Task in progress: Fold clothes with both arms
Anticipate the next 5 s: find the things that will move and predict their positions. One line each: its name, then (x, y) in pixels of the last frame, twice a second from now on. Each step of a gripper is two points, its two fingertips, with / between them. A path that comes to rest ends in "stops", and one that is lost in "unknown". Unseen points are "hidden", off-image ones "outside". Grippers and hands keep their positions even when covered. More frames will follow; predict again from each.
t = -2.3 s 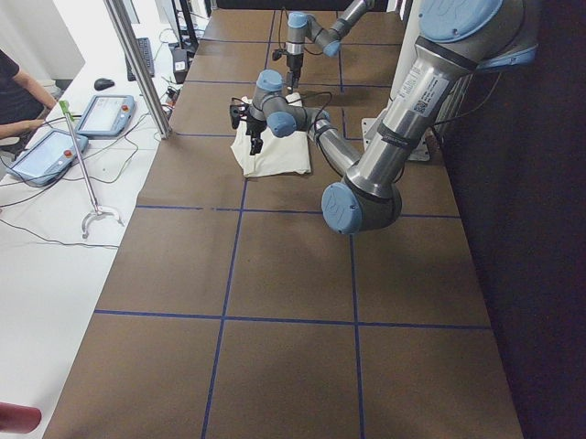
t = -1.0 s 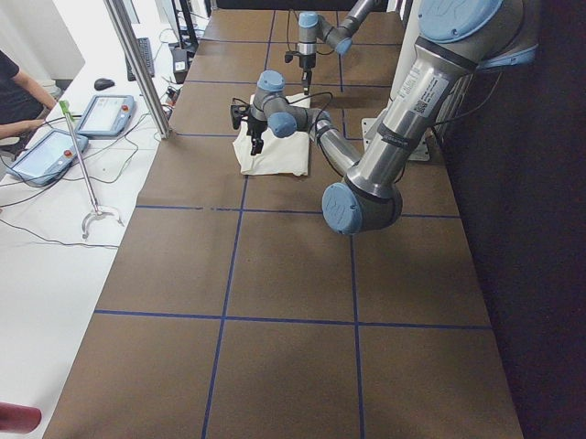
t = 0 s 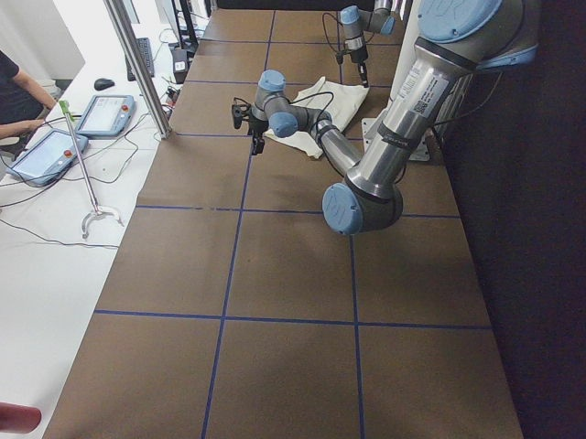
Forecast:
cream cloth: (317, 116) (317, 117) (317, 117) (317, 117) (317, 117) (315, 119) (308, 123) (301, 128) (292, 133) (279, 137) (275, 138)
robot's left gripper: (254, 154)/(251, 136) (272, 149)/(268, 131) (305, 148)/(298, 132) (315, 155)/(307, 141) (319, 160)/(311, 147) (318, 158)/(314, 152) (315, 156)/(315, 156) (286, 158)/(286, 158) (249, 158)/(249, 158) (225, 155)/(225, 154) (219, 153)/(219, 152)
robot's right gripper: (367, 87)/(367, 87) (355, 81)/(355, 78) (327, 66)/(329, 65) (317, 65)/(320, 64) stops

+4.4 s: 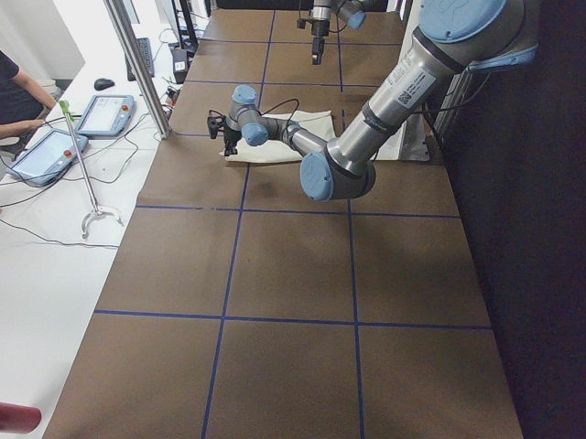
robot's left gripper: (228, 156)/(227, 155) (219, 153)/(219, 153) (218, 153)/(217, 150) (217, 157)/(215, 142) (224, 155)/(222, 138) (250, 150)/(248, 131) (276, 137)/(275, 118) stops
robot's right gripper: (315, 66)/(319, 65) (315, 66)/(319, 65) (315, 66)/(319, 65) (315, 68)/(318, 66) (310, 75)/(314, 72) (310, 91)/(312, 84) (318, 112)/(317, 101) (317, 122)/(316, 110) stops

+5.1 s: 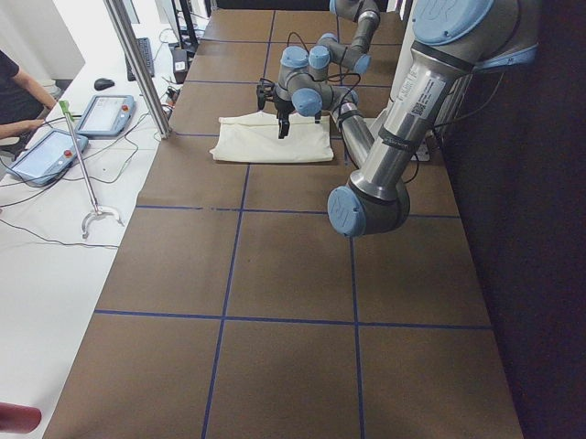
robot's right gripper: (318, 123)/(317, 109) (317, 121)/(316, 108) (314, 117)/(313, 103) (308, 111)/(307, 97) (300, 107)/(300, 94) (301, 116)/(300, 103) (305, 121)/(304, 107) (306, 121)/(304, 106) (306, 120)/(305, 106) (304, 119)/(303, 104) (299, 111)/(298, 97)

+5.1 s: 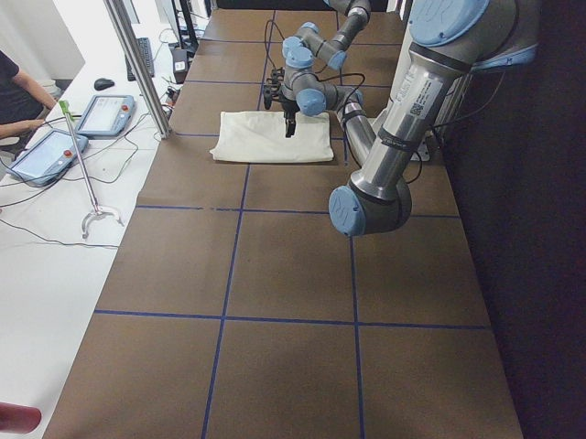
robot's left gripper: (288, 137)/(286, 119) (294, 136)/(291, 118) (322, 150)/(314, 132) (340, 158)/(331, 143) (337, 162)/(329, 149) (335, 163)/(328, 152) (334, 162)/(328, 153) (333, 162)/(329, 155) (331, 161)/(328, 156) (330, 156)/(330, 156) (332, 149)/(332, 149)
robot's right gripper: (297, 109)/(297, 94) (292, 94)/(292, 81) (294, 87)/(294, 77) (295, 87)/(295, 77) (295, 88)/(295, 78) (295, 88)/(295, 78) (295, 88)/(295, 78) (295, 88)/(295, 78) (295, 88)/(295, 78) (295, 88)/(296, 78) (304, 97)/(308, 88)

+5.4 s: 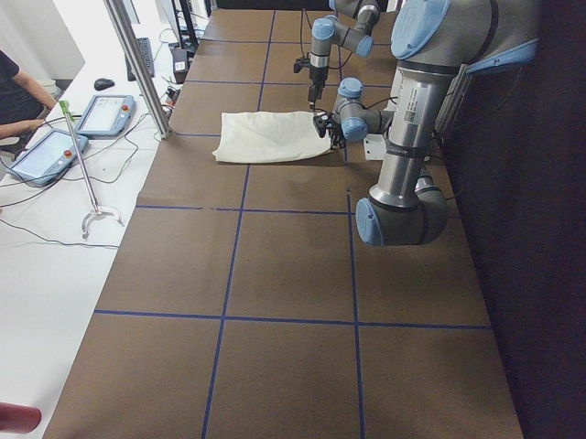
cream cloth: (274, 137) (274, 137) (274, 137) (274, 137) (274, 137) (274, 137) (275, 137) (281, 135) (294, 133) (297, 132) (288, 132)
robot's left gripper: (333, 149)/(332, 149) (333, 149)/(333, 149) (333, 149)/(333, 149) (333, 149)/(333, 149) (333, 149)/(332, 148) (332, 149)/(332, 148) (333, 149)/(332, 148) (336, 145)/(336, 144) (354, 137)/(354, 137) (357, 129)/(357, 129) (317, 117)/(317, 116)
robot's right gripper: (313, 109)/(319, 100) (317, 121)/(326, 112) (320, 124)/(329, 115) (320, 125)/(330, 116) (321, 125)/(328, 119) (323, 124)/(326, 121) (323, 122)/(324, 122) (328, 119)/(328, 118) (350, 113)/(350, 112) (341, 109)/(341, 109) (314, 100)/(315, 99)

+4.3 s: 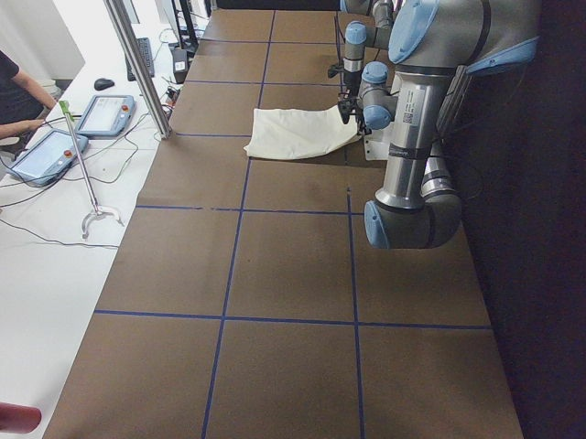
cream cloth: (301, 132) (292, 132) (283, 133) (276, 134) (268, 135) (263, 136) stops
robot's left gripper: (359, 134)/(359, 133) (340, 120)/(340, 120) (290, 119)/(290, 119) (266, 130)/(266, 130) (263, 134)/(263, 134) (257, 139)/(257, 139) (250, 152)/(249, 139) (265, 139)/(261, 119) (286, 131)/(282, 118) (284, 132)/(284, 132) (288, 138)/(288, 138)
robot's right gripper: (350, 112)/(351, 111) (327, 103)/(327, 103) (297, 101)/(297, 101) (271, 109)/(271, 108) (255, 108)/(256, 108) (244, 110)/(249, 107) (232, 103)/(246, 95) (231, 100)/(244, 92) (223, 83)/(233, 75) (222, 71)/(231, 64) (222, 69)/(231, 62)

